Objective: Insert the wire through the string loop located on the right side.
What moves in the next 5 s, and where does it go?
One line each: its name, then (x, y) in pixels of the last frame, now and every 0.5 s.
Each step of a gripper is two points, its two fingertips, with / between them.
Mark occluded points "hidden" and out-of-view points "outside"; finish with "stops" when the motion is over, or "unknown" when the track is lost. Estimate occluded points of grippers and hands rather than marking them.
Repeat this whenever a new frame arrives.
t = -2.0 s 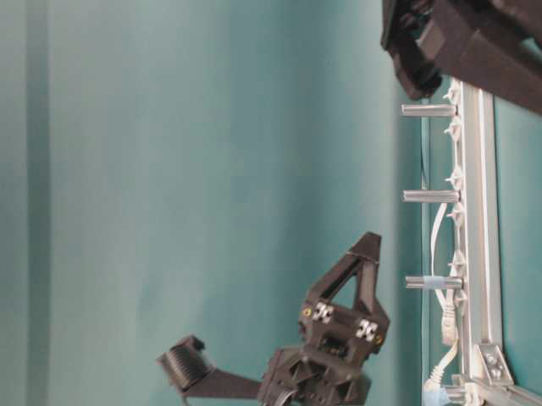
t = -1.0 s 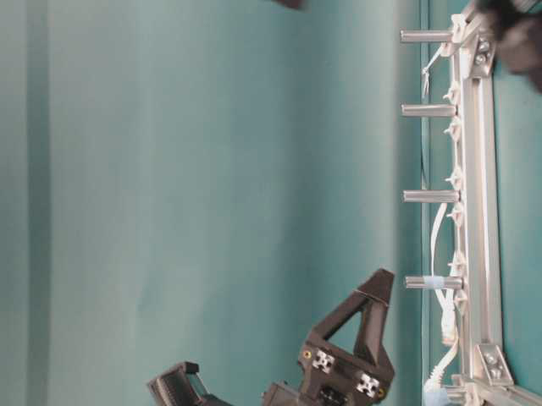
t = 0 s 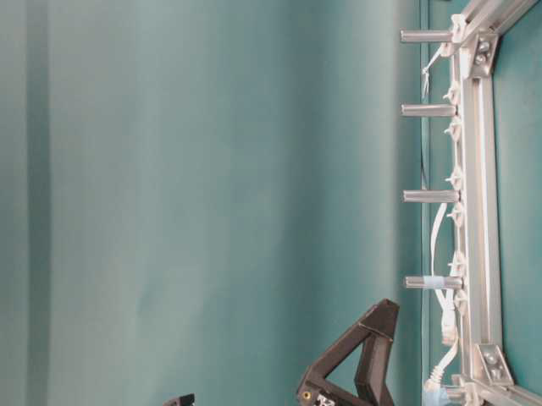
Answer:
left gripper: (393, 302)/(388, 300) (396, 304)/(391, 301) (402, 307)/(393, 306) (415, 315)/(399, 314) (422, 319)/(403, 319) (422, 319)/(404, 319) (422, 319)/(404, 319) (419, 314)/(402, 314) (415, 309)/(401, 309) (410, 304)/(399, 303) (396, 293)/(391, 292)

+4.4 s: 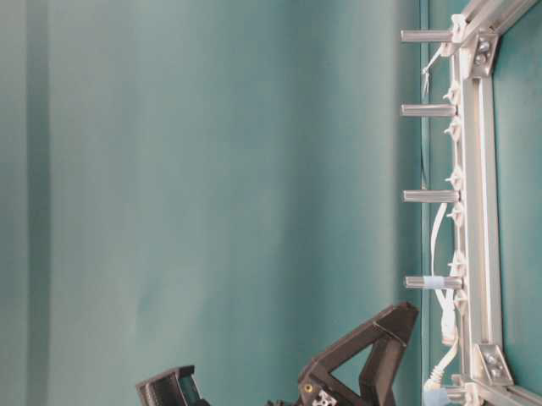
left gripper: (412, 305)/(400, 305) (397, 294)/(392, 292) (396, 293)/(391, 292) (396, 293)/(391, 292) (396, 293)/(391, 292) (396, 293)/(391, 291) (394, 291)/(389, 290) (393, 291)/(388, 289) (391, 287)/(385, 285) (430, 253)/(421, 250) (473, 217)/(461, 213)

